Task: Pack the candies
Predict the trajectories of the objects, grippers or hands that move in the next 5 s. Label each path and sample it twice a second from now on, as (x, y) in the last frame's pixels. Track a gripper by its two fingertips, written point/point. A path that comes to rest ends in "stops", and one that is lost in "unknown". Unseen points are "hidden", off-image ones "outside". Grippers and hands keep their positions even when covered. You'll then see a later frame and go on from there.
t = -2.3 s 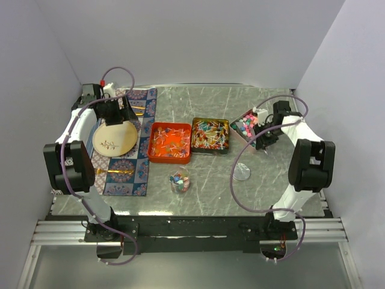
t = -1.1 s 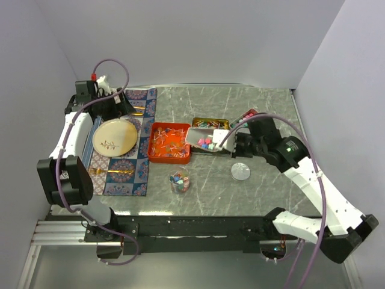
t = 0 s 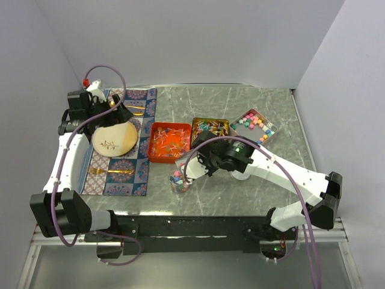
metal scoop: (189, 164) (190, 164) hidden hidden (284, 152) stops
robot's left gripper: (115, 118)/(132, 114) (115, 116)/(132, 112) (120, 116)/(137, 112) (137, 111)/(155, 114) (146, 127)/(162, 132) (150, 141)/(165, 147) (134, 133)/(152, 135) (133, 137)/(151, 138) (132, 140)/(150, 141) (129, 143)/(146, 143) (127, 146)/(145, 146)
robot's right gripper: (216, 153)/(213, 149) (219, 150)/(216, 146) (243, 144)/(244, 139) (280, 156)/(284, 156) (281, 169)/(285, 169) (276, 159)/(292, 157) (240, 169)/(243, 152) (242, 181)/(237, 162) (241, 181)/(236, 163) (244, 182)/(238, 164) (246, 179)/(241, 161)

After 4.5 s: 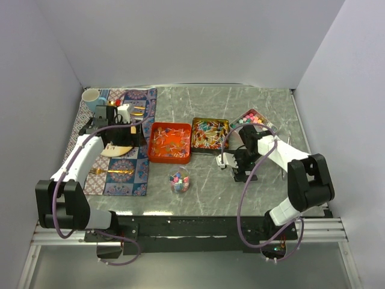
robot's left gripper: (128, 143)/(146, 143) (127, 146)/(145, 146) (128, 146)/(145, 146) (128, 146)/(146, 146) (130, 142)/(147, 141) (112, 133)/(131, 130) (102, 133)/(121, 128) (102, 136)/(120, 131) (104, 137)/(122, 132) (106, 136)/(124, 131) (109, 134)/(126, 131)
robot's right gripper: (244, 182)/(238, 164) (246, 179)/(241, 162) (246, 182)/(240, 164) (244, 182)/(239, 166) (236, 166)/(229, 148) (191, 164)/(180, 146) (187, 177)/(175, 162) (186, 182)/(174, 167) (187, 183)/(176, 166) (190, 184)/(180, 166) (202, 182)/(195, 163)

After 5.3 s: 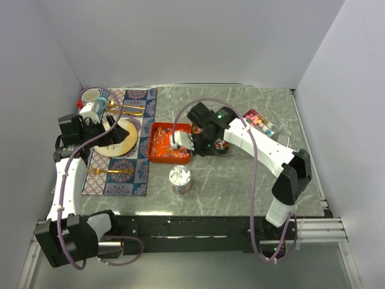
clear candy jar: (181, 181) (181, 181) (182, 181) (191, 178) (202, 176) (217, 177) (228, 178) (235, 180) (240, 179) stops
round silver lid: (180, 175) (180, 176) (180, 176) (190, 174) (202, 171) (218, 173) (229, 174) (236, 175) (241, 174) stops
robot's left gripper: (111, 135)/(128, 132) (123, 148)/(136, 160) (144, 150)/(154, 168) (159, 156)/(169, 172) (179, 175)/(188, 192) (196, 174)/(207, 190) (208, 176)/(217, 193) (225, 178)/(233, 196) (232, 181)/(236, 192) stops
robot's right gripper: (202, 156)/(202, 156) (179, 175)/(179, 175) (182, 176)/(182, 176) (189, 172)/(189, 172) (204, 171)/(204, 171) (217, 175)/(217, 175) (225, 154)/(229, 144) (242, 150)/(249, 143) (254, 172)/(257, 158) (258, 180)/(252, 163) (250, 181)/(239, 164)

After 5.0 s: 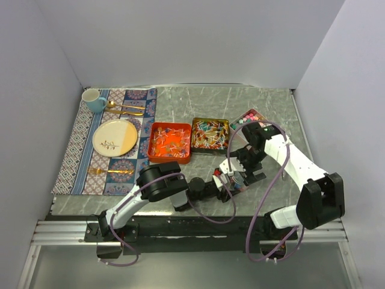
robot's right gripper: (250, 182)/(238, 165) (248, 183)/(238, 166) (242, 185)/(244, 167) (242, 188)/(243, 169) (252, 189)/(250, 170) (280, 190)/(281, 172) (261, 163)/(256, 142) (239, 169)/(230, 150) (241, 182)/(232, 164) (246, 186)/(238, 168) (250, 186)/(243, 168)

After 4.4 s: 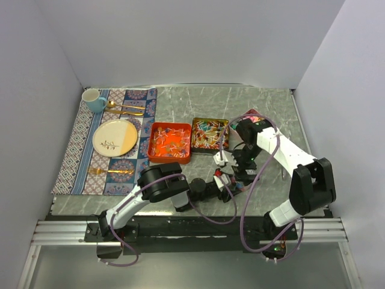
robot's right gripper: (245, 185)/(237, 168) (249, 186)/(242, 168) (266, 196)/(263, 178) (281, 184)/(282, 165) (256, 168)/(252, 148) (244, 173)/(237, 155) (249, 182)/(243, 165) (253, 185)/(247, 166) (268, 195)/(265, 177) (276, 175)/(274, 154) (254, 169)/(244, 149)

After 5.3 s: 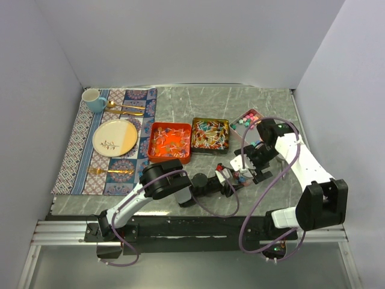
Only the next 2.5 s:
robot's left gripper: (234, 174)/(240, 187) (234, 174)/(240, 187) (234, 173)/(240, 186) (234, 171)/(242, 187) (220, 169)/(230, 185) (209, 158)/(223, 171)
robot's right gripper: (254, 180)/(242, 162) (253, 178)/(241, 161) (252, 176)/(242, 161) (250, 179)/(246, 161) (251, 166)/(249, 148) (253, 132)/(267, 119)

